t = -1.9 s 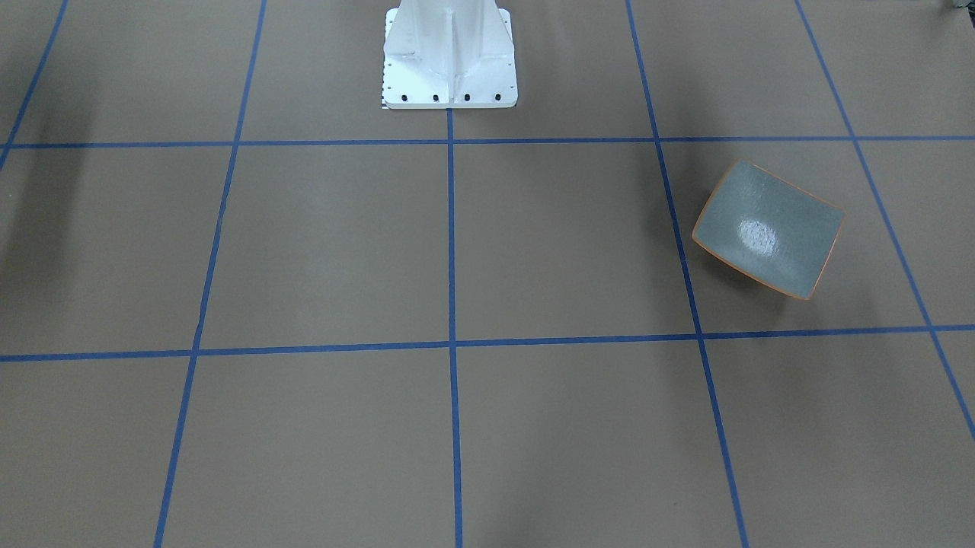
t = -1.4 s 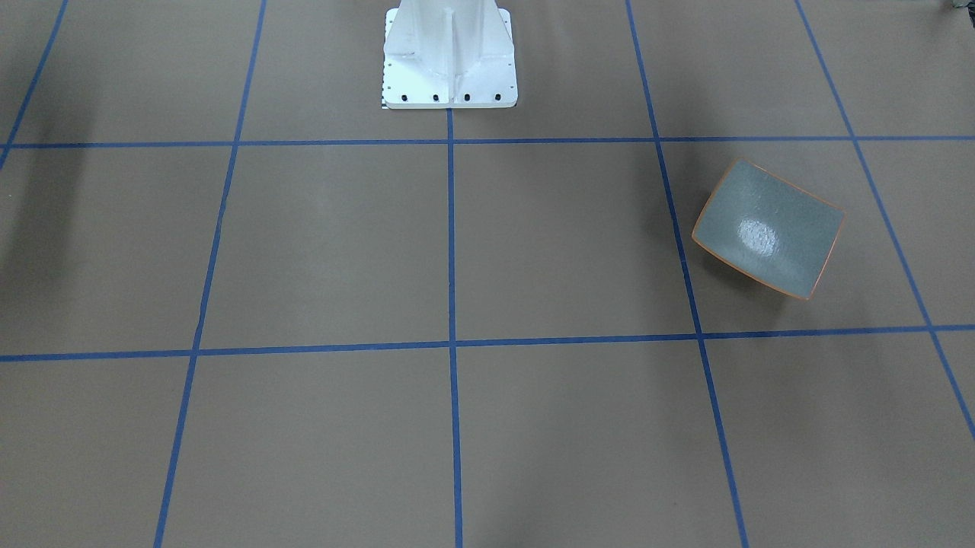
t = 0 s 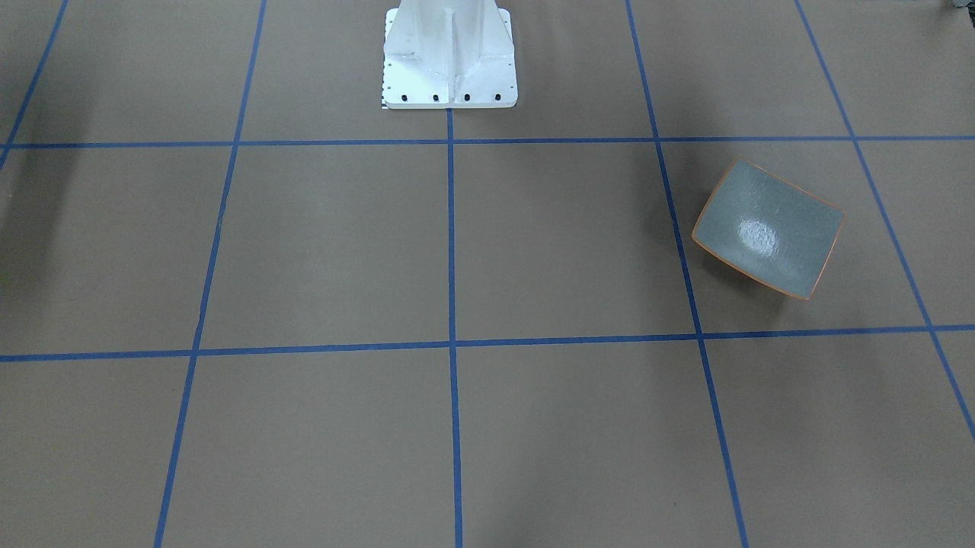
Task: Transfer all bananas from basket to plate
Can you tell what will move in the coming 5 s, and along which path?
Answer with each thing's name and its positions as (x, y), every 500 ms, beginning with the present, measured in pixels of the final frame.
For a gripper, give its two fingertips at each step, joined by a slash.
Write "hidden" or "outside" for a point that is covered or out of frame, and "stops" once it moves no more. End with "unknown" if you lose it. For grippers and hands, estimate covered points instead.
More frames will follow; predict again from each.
robot's left gripper: outside outside outside outside outside outside outside outside outside (895, 222)/(831, 182) (685, 209)/(629, 164)
robot's right gripper: outside outside outside outside outside outside outside outside outside (40, 299)/(18, 298) (184, 287)/(167, 286)

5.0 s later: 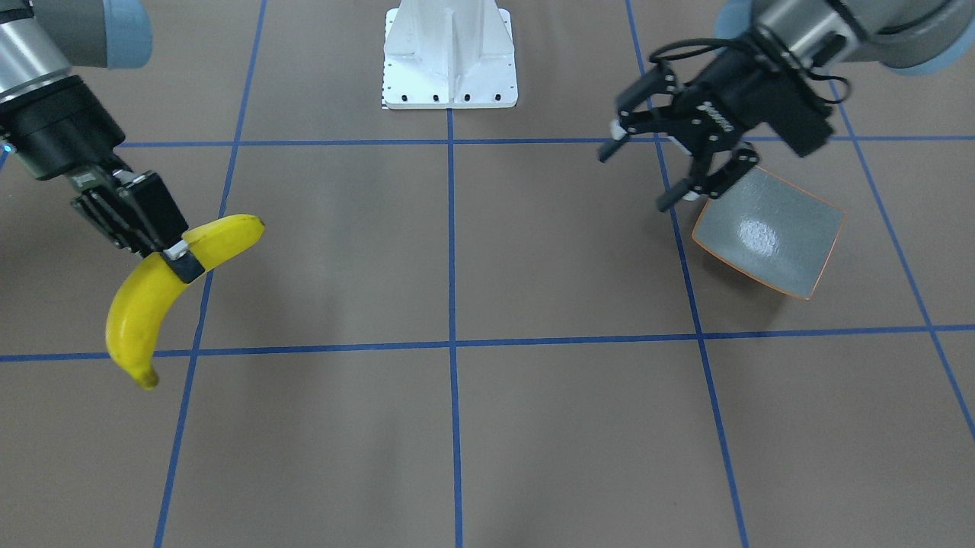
yellow banana: (161, 288) (266, 233) (364, 181) (393, 158) (419, 137) (430, 127) (441, 122) (471, 135) (583, 169) (695, 203) (771, 226)
robot's left gripper: (660, 206)/(605, 160) (528, 160)/(477, 106) (485, 131)/(437, 72) (469, 119)/(423, 59) (455, 109)/(416, 58) (438, 95)/(416, 65) (436, 92)/(416, 63) (455, 105)/(434, 79) (564, 150)/(545, 133) (690, 186)/(670, 177) (745, 210)/(725, 205)
robot's right gripper: (197, 281)/(179, 280) (322, 206)/(301, 213) (400, 154)/(378, 166) (436, 124)/(413, 139) (454, 107)/(431, 123) (464, 96)/(442, 113) (466, 80)/(427, 115) (412, 102)/(361, 146) (278, 227)/(224, 249) (132, 295)/(69, 307) (1, 284)/outside

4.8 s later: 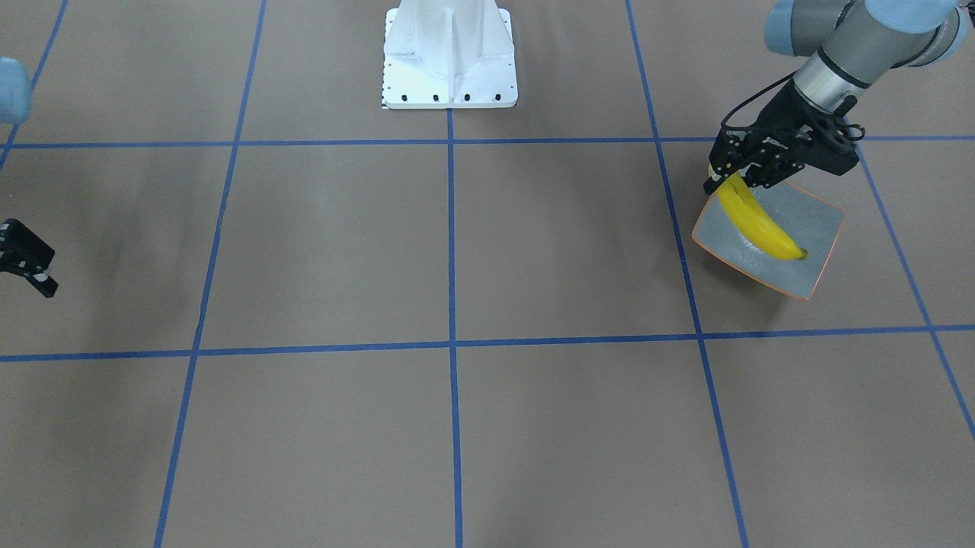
yellow banana: (757, 222) (787, 230) (789, 231) (775, 228) (763, 225) stops
robot's left gripper: (727, 199)/(707, 192) (764, 214)/(743, 209) (794, 210)/(763, 201) (843, 205)/(792, 184) stops
robot's right gripper: (61, 293)/outside outside outside outside outside outside outside outside outside outside outside

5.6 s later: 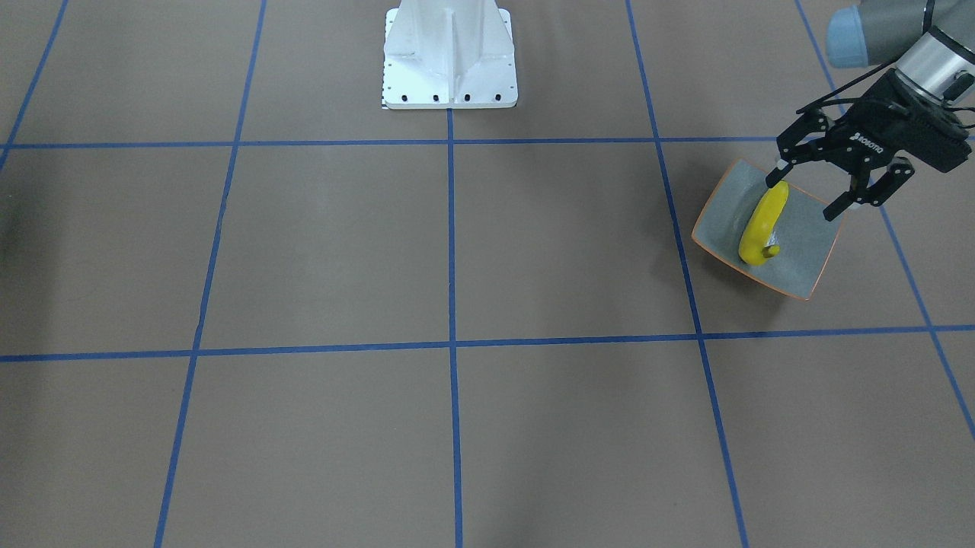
yellow banana: hidden hidden hidden (206, 209) (339, 162) (405, 139) (419, 126) (433, 114) (459, 122) (526, 155) (601, 190)
robot's left gripper: (822, 216)/(768, 186) (712, 212)/(662, 175) (605, 178)/(556, 134) (527, 138)/(481, 84) (487, 110)/(441, 49) (475, 101)/(431, 40) (473, 100)/(429, 40) (454, 89)/(431, 57) (452, 82)/(432, 55) (479, 98)/(459, 75) (601, 161)/(582, 146)
robot's right gripper: outside outside (29, 300)/(11, 299) (235, 218)/(217, 224) (362, 170)/(340, 180) (432, 144)/(408, 156) (456, 128)/(432, 140) (459, 115)/(435, 128) (460, 116)/(428, 134) (419, 128)/(365, 158) (265, 207)/(214, 223)

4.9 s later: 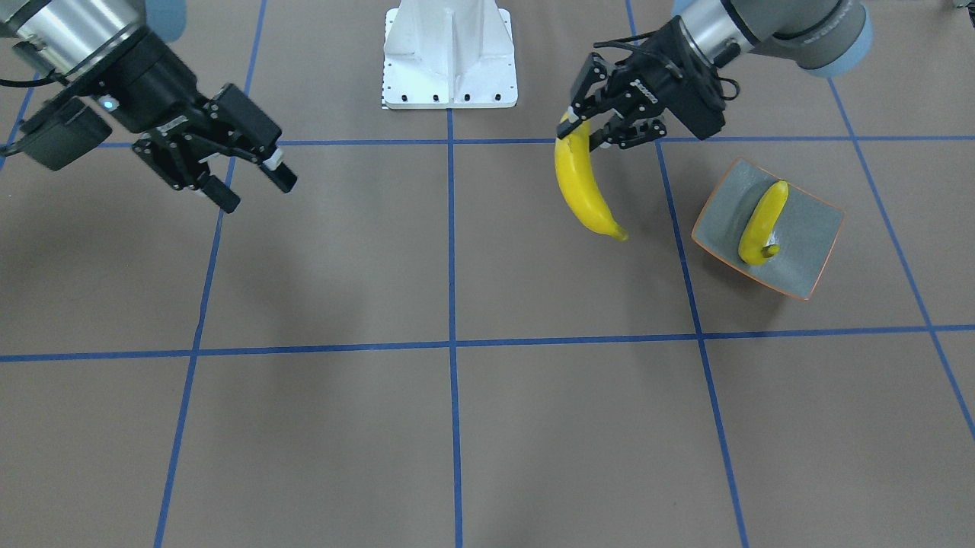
yellow banana: (762, 224) (762, 224) (762, 224) (762, 224) (762, 224) (770, 230) (780, 236) stops
yellow banana: (580, 183) (667, 204) (742, 217) (746, 215) (735, 209) (737, 213) stops
robot's left gripper: (580, 152)/(561, 136) (680, 188)/(661, 173) (754, 200)/(734, 186) (776, 199)/(757, 186) (755, 194)/(738, 181) (756, 195)/(722, 168) (763, 192)/(721, 155) (759, 200)/(716, 161) stops
robot's right gripper: (292, 192)/(240, 211) (159, 263)/(102, 273) (25, 289)/outside outside outside outside outside outside outside outside outside

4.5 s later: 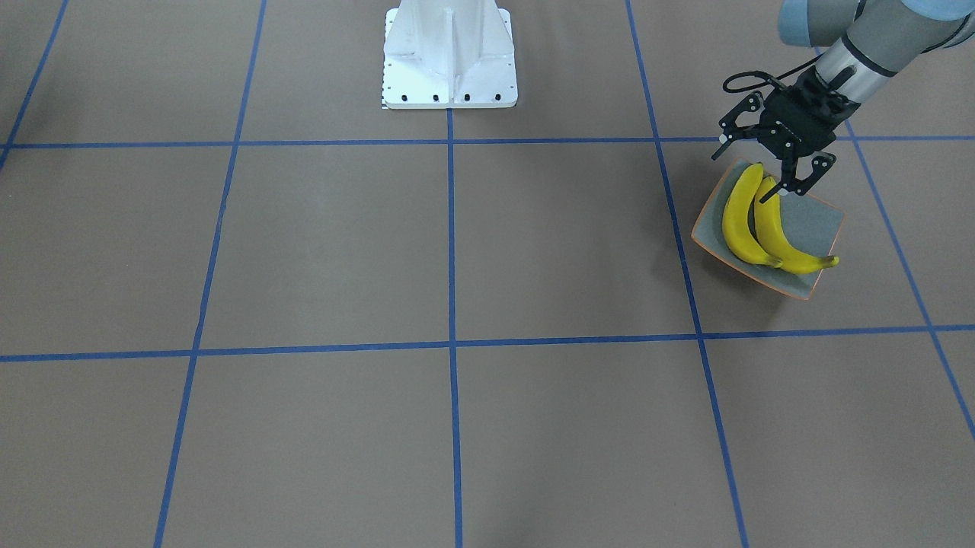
bright yellow banana: hidden hidden hidden hidden hidden hidden hidden hidden hidden (2, 251) (166, 218)
robot's left gripper: (760, 200)/(717, 161) (760, 200)/(717, 160) (761, 199)/(718, 160) (762, 199)/(718, 160) (762, 199)/(718, 160) (761, 200)/(718, 161) (761, 201)/(718, 162) (753, 202)/(709, 163) (691, 204)/(643, 164) (562, 169)/(514, 120) (495, 134)/(440, 80)
robot's right gripper: outside outside outside outside outside outside outside outside outside (8, 239)/outside (180, 202)/(151, 213)

